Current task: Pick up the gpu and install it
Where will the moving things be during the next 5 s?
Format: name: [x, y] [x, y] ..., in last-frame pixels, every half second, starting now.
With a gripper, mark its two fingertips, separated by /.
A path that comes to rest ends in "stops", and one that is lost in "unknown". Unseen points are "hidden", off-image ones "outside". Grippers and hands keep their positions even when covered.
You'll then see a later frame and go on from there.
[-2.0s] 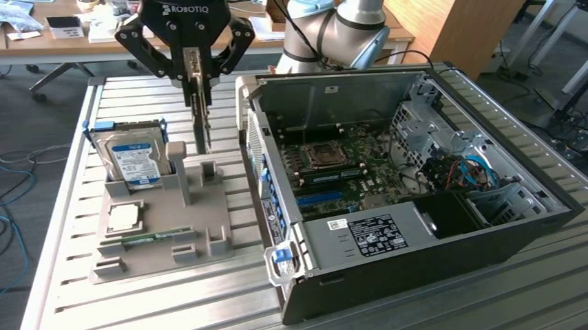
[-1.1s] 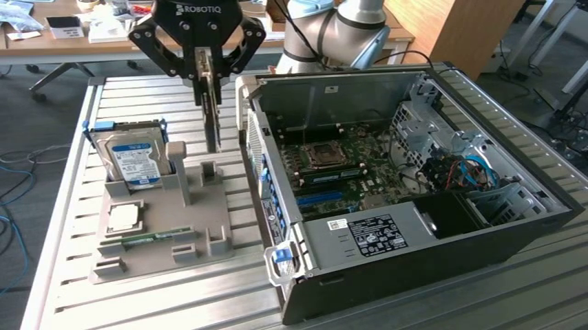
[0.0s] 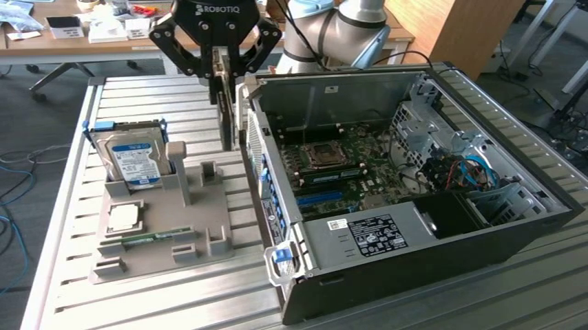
graphics card with fan: [224, 102] [234, 101] [243, 101] [253, 100] [262, 99] [271, 98] [279, 98] [287, 97] [295, 96] [303, 95] [310, 95]
gripper: [230, 102]/[216, 103] [238, 101]/[225, 102] [247, 100]/[233, 101] [256, 99]/[243, 100] [265, 99]/[251, 99] [273, 98]/[260, 99] [282, 97]/[269, 98] [290, 96]/[277, 97] [297, 95]/[285, 96] [304, 95]/[292, 96] [312, 94]/[300, 95]

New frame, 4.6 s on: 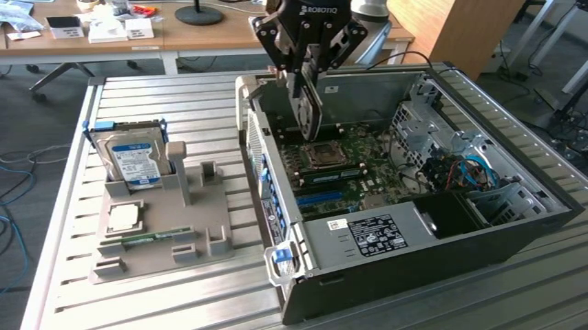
graphics card with fan: [304, 95] [311, 95] [318, 94] [324, 93] [329, 93] [334, 93] [340, 92] [344, 92] [345, 92] [345, 92] [350, 91]
gripper: [306, 95]/[294, 95] [313, 94]/[301, 95] [320, 93]/[309, 94] [327, 93]/[316, 93] [334, 92]/[323, 93] [341, 91]/[330, 92] [347, 91]/[336, 91] [348, 91]/[336, 91] [348, 91]/[337, 91] [349, 90]/[338, 91] [353, 90]/[342, 91]

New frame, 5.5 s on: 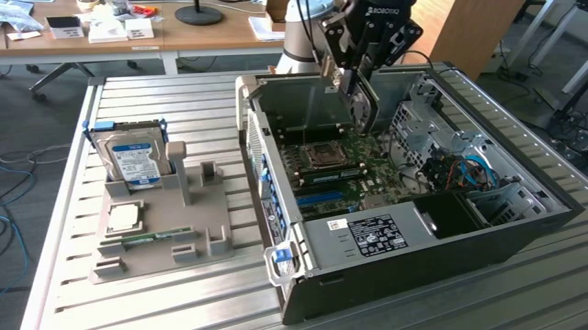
graphics card with fan: [354, 91] [357, 90] [360, 90] [363, 90] [366, 90] [368, 89] [370, 89] [372, 89] [377, 88] [382, 88] [388, 87]
gripper: [358, 90]/[347, 90] [362, 89]/[352, 90] [367, 89]/[356, 89] [369, 89]/[358, 89] [369, 89]/[358, 89] [369, 89]/[359, 89] [372, 88]/[362, 89] [377, 88]/[366, 89] [382, 87]/[371, 88] [388, 87]/[377, 87] [394, 86]/[384, 87]

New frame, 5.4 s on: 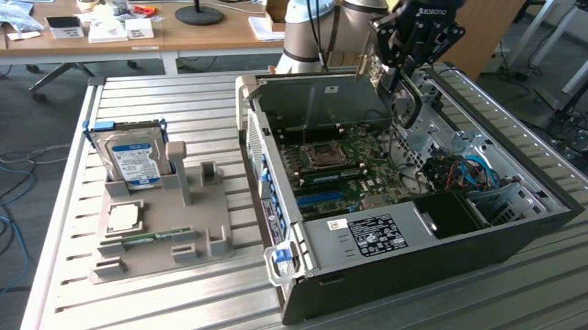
graphics card with fan: [392, 87] [396, 86] [397, 86] [397, 86] [400, 86] [403, 85] [408, 85] stops
gripper: [398, 86]/[388, 86] [403, 85]/[393, 86] [404, 85]/[394, 86] [404, 85]/[394, 86] [406, 85]/[396, 86] [410, 85]/[400, 85] [413, 84]/[404, 85] stops

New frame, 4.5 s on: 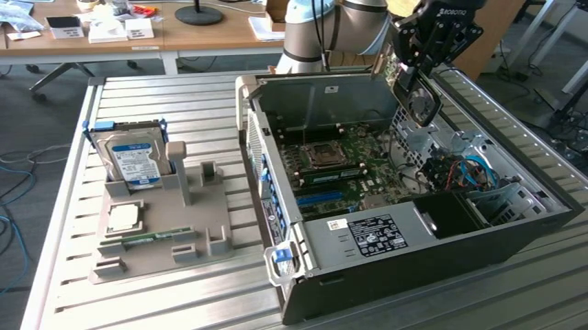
graphics card with fan: [410, 85] [410, 85] [412, 84] [413, 84] [415, 84] [416, 84] [417, 84] [419, 84] [421, 83] stops
gripper: [416, 84]/[406, 85] [417, 84]/[407, 85] [419, 84]/[409, 85] [421, 84]/[411, 84] [422, 84]/[413, 84] [423, 84]/[414, 84] [424, 83]/[415, 84] [426, 83]/[416, 84] [428, 83]/[419, 84] [431, 83]/[421, 83] [433, 83]/[423, 83]

